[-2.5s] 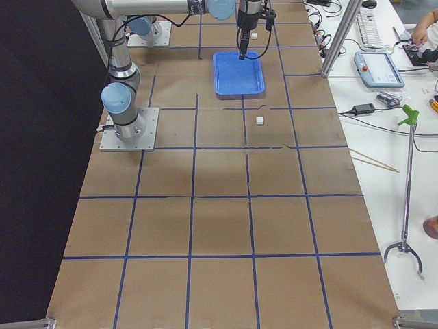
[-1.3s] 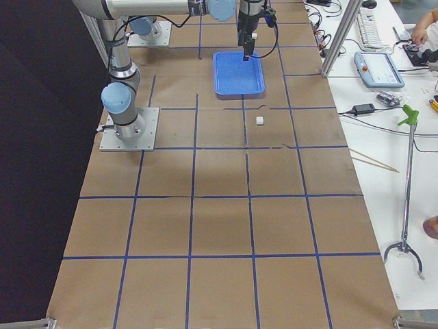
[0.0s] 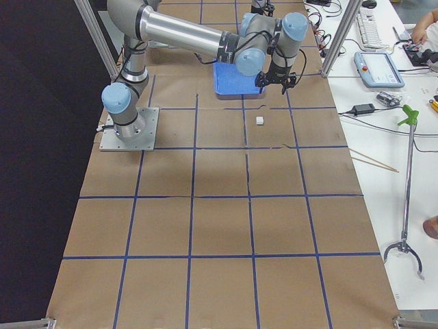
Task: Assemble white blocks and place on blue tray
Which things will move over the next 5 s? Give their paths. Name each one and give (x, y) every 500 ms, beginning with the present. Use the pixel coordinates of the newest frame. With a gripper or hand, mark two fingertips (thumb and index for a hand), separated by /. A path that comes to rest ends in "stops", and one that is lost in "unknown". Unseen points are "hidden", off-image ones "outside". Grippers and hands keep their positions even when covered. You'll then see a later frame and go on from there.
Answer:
white block: (259, 121) (259, 121) (259, 121) (259, 121) hidden hidden hidden hidden (261, 101) (250, 97) (250, 97)
white block: hidden hidden hidden (253, 37) (251, 42) (242, 55) (233, 67) hidden hidden hidden hidden
robot's left gripper: (255, 29)/(253, 37) (257, 33)/(255, 40) (257, 35)/(256, 40) (255, 35)/(254, 38) (254, 38)/(254, 41) (244, 58)/(245, 61) (235, 69)/(235, 73) (233, 72)/(233, 76) (234, 71)/(234, 74) stops
robot's right gripper: (260, 92)/(281, 93) (264, 102)/(283, 102) (261, 112)/(279, 111) (254, 117)/(271, 117) (250, 119)/(266, 119) (254, 120)/(263, 120) (258, 119)/(264, 119) (264, 113)/(271, 113) (258, 100)/(265, 100) (247, 95)/(254, 95) (246, 95)/(254, 95)

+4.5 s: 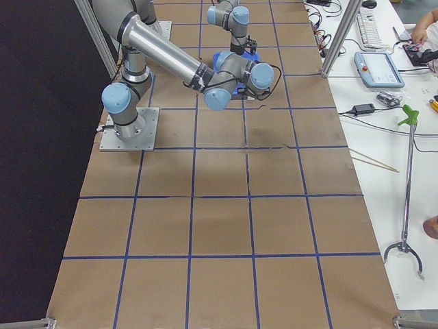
white block: (250, 97) (250, 97) hidden hidden hidden hidden hidden (233, 71) hidden hidden hidden
human hand: (419, 44)/(413, 43) (419, 44)/(413, 43) (419, 44)/(413, 43) (419, 44)/(413, 43) (416, 39)/(409, 37) (407, 24)/(400, 19) (403, 28)/(394, 25) (400, 30)/(391, 28) stops
robot's left gripper: (236, 70)/(235, 74) (236, 68)/(235, 75) (239, 61)/(238, 71) (238, 31)/(239, 40) outside/(227, 2) outside stops
robot's right gripper: (247, 95)/(254, 95) (246, 95)/(254, 95) (246, 94)/(253, 94) (244, 90)/(251, 90) (243, 82)/(250, 82) (240, 72)/(246, 72) (237, 69)/(243, 69) (234, 70)/(240, 70) (233, 74)/(239, 75) stops

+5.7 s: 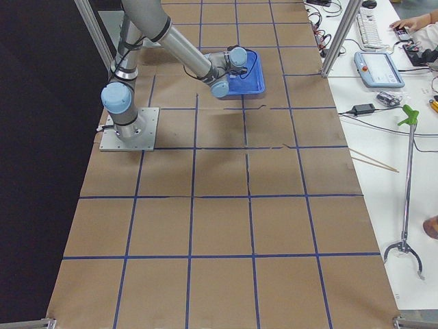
robot's right gripper: (229, 74)/(236, 74) (229, 74)/(235, 75) (229, 75)/(234, 75) (229, 74)/(235, 75) (229, 74)/(235, 75) (229, 74)/(235, 75) (228, 74)/(236, 75) (228, 74)/(236, 75) (227, 72)/(242, 75) (232, 67)/(247, 71) (234, 58)/(248, 67)

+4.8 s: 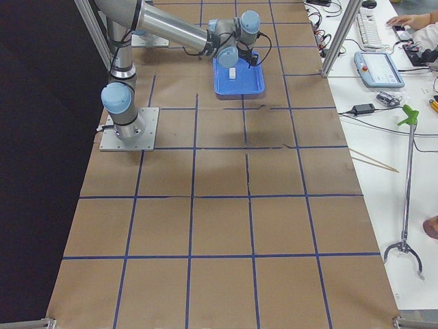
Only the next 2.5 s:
robot's right gripper: (233, 60)/(248, 67) (235, 54)/(246, 67) (236, 49)/(239, 64) (233, 42)/(232, 56) (232, 43)/(231, 57) (232, 46)/(231, 59)

